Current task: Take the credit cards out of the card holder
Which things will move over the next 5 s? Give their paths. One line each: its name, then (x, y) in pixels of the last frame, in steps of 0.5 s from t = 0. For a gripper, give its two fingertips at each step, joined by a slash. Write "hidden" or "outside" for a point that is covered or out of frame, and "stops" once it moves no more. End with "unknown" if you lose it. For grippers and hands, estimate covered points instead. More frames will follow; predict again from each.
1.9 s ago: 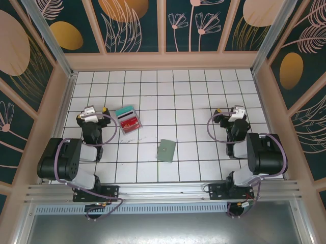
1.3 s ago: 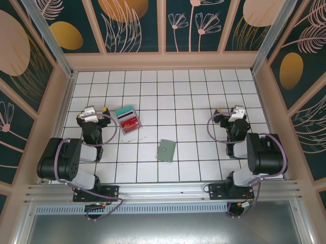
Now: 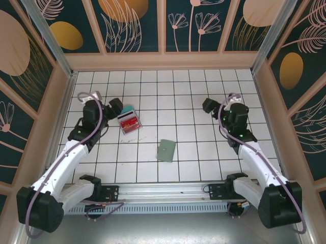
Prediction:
robot's left gripper: (104, 108)/(117, 100) (143, 138)/(153, 136) (164, 145)/(170, 146) (161, 148)/(168, 149) (165, 147)/(165, 147) (163, 149)/(163, 149) (163, 149)/(164, 149) (158, 145)/(159, 145) (155, 143)/(159, 142) (162, 146)/(168, 146) (164, 145)/(165, 145)
robot's right gripper: (207, 99)/(222, 104) (189, 124)/(204, 126) (191, 128)/(206, 131) (192, 128)/(206, 132) (185, 133)/(199, 135) (174, 140)/(181, 142) (168, 145)/(170, 146) (168, 143)/(168, 143) (171, 143)/(171, 143) stops

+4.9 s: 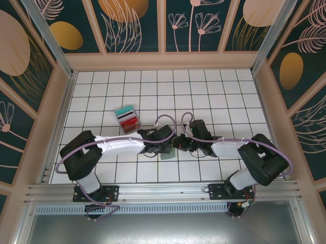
robot's left gripper: (165, 145)/(165, 145) (151, 143)/(151, 143) (157, 134)/(157, 134) (160, 133)/(160, 133) (159, 132)/(160, 132) (147, 142)/(147, 142) (143, 140)/(155, 138) (155, 140)/(163, 139) (155, 147)/(163, 146) (158, 148)/(167, 147) (166, 147)/(172, 146)

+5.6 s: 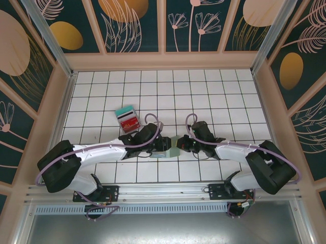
robot's left gripper: (164, 142)/(170, 142) (154, 147)/(161, 146) (155, 148)/(163, 147) (161, 148)/(170, 147) (171, 144)/(177, 144) (161, 140)/(164, 140) (156, 143)/(158, 142) (155, 146)/(156, 145) stops
robot's right gripper: (176, 143)/(176, 143) (176, 143)/(176, 143) (176, 144)/(176, 144) (175, 144)/(175, 144) (175, 143)/(176, 143) (179, 135)/(183, 137) (171, 138)/(173, 138) (166, 144)/(167, 144) (164, 146)/(166, 146) (165, 146)/(165, 146) (167, 145)/(167, 145)

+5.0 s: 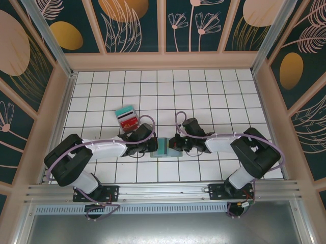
teal credit card: (162, 146) (168, 143) (175, 140) (178, 134) (175, 125) (172, 124) (169, 123) (157, 114) (138, 99) (126, 106) hidden
robot's left gripper: (156, 145)/(156, 145) (156, 145)/(156, 145) (156, 145)/(156, 145) (155, 132)/(162, 131) (160, 122)/(163, 120) (165, 120)/(166, 118) (166, 118)/(167, 118) (159, 115)/(159, 115) (137, 98)/(138, 98) (128, 99)/(128, 99) (125, 104)/(125, 104)
robot's right gripper: (167, 145)/(167, 145) (169, 145)/(169, 145) (178, 141)/(178, 141) (184, 131)/(184, 131) (180, 123)/(180, 123) (177, 120)/(177, 120) (176, 121)/(176, 121) (174, 122)/(180, 124) (172, 121)/(181, 120) (174, 119)/(184, 116) (173, 119)/(184, 117)

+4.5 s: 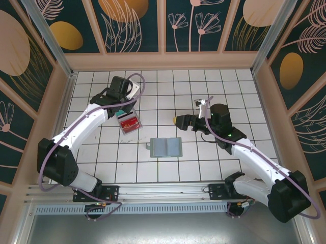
teal credit card: (126, 106) hidden hidden hidden hidden hidden hidden (126, 114) stops
robot's left gripper: (128, 98)/(128, 99) (125, 104)/(125, 104) (125, 106)/(125, 107) (123, 106)/(123, 107) (125, 108)/(125, 109) (126, 110)/(126, 110) (121, 105)/(125, 111) (115, 96)/(123, 104) (113, 84)/(126, 86) (133, 123)/(139, 122) (149, 140)/(154, 138)
robot's right gripper: (174, 119)/(184, 116) (173, 119)/(184, 117) (173, 120)/(184, 118) (173, 120)/(184, 119) (173, 120)/(183, 119) (173, 120)/(184, 119) (173, 121)/(184, 119) (173, 121)/(183, 120) (175, 125)/(182, 125) (178, 142)/(181, 142) (179, 148)/(180, 148)

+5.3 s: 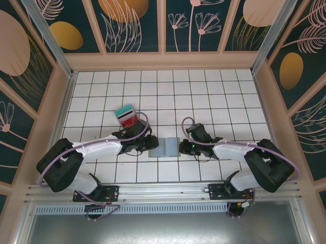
robot's left gripper: (152, 144)/(157, 143) (152, 147)/(157, 145) (156, 146)/(163, 145) (164, 143)/(171, 141) (166, 142)/(170, 142) (151, 144)/(152, 143) stops
robot's right gripper: (179, 148)/(179, 148) (178, 148)/(179, 148) (178, 148)/(179, 148) (178, 147)/(180, 148) (180, 145)/(183, 146) (170, 137)/(172, 137) (162, 144)/(163, 144) stops

